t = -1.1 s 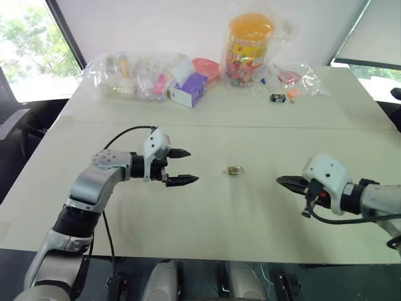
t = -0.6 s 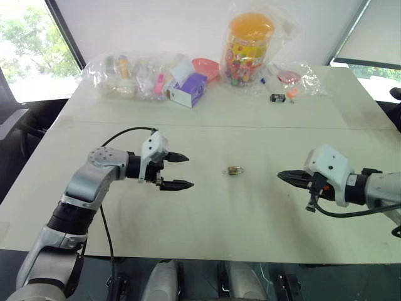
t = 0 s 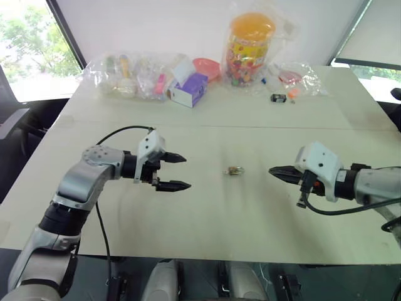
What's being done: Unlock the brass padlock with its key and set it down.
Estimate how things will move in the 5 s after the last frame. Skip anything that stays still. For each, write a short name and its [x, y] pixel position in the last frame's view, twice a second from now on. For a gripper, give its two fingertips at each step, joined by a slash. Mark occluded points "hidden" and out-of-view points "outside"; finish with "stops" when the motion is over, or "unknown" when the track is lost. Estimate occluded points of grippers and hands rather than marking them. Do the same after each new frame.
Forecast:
brass padlock: [236, 171] [233, 170] [233, 170] [230, 169] [228, 166] [224, 154] [222, 149] [221, 148] [222, 149] [225, 151] [224, 152]
small silver key: [226, 172] [224, 172] [223, 171] [220, 170] [218, 165] [213, 153] [210, 149] [210, 148] [211, 148] stops
left gripper: [187, 160]/[191, 186] [190, 162]/[195, 187] [188, 162]/[192, 187] [185, 162]/[190, 187] [186, 158]/[192, 183] [200, 142]/[207, 161] [207, 142]/[210, 152] [210, 145]/[212, 150] [213, 147]/[214, 149] [215, 145]/[214, 148] [207, 142]/[210, 146]
right gripper: [270, 169]/[268, 171] [254, 148]/[242, 175] [237, 157]/[230, 180] [231, 160]/[227, 176] [226, 162]/[224, 171] [220, 148]/[221, 159] [218, 143]/[219, 155] [218, 142]/[218, 153] [219, 143]/[219, 154] stops

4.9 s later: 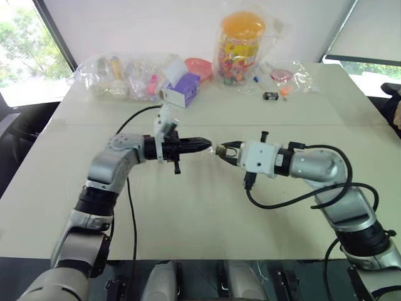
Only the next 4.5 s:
brass padlock: [225, 151] [223, 153] [223, 153] [223, 152] [220, 154] [217, 151] [217, 148] [218, 149] [227, 169] [243, 179]
left gripper: [211, 142]/[212, 145] [206, 140]/[213, 150] [216, 143]/[222, 151] [219, 148]/[222, 152] [216, 150]/[219, 154] [212, 147]/[215, 151] [212, 143]/[215, 147] [214, 142]/[219, 146] [224, 163]/[227, 166] [241, 173]/[244, 176]
right gripper: [221, 144]/[219, 156] [218, 146]/[216, 158] [218, 147]/[217, 158] [219, 146]/[217, 158] [220, 136]/[214, 164] [225, 134]/[217, 158] [222, 142]/[221, 145] [228, 148]/[227, 152] [245, 162]/[243, 165] [252, 165]/[250, 167]

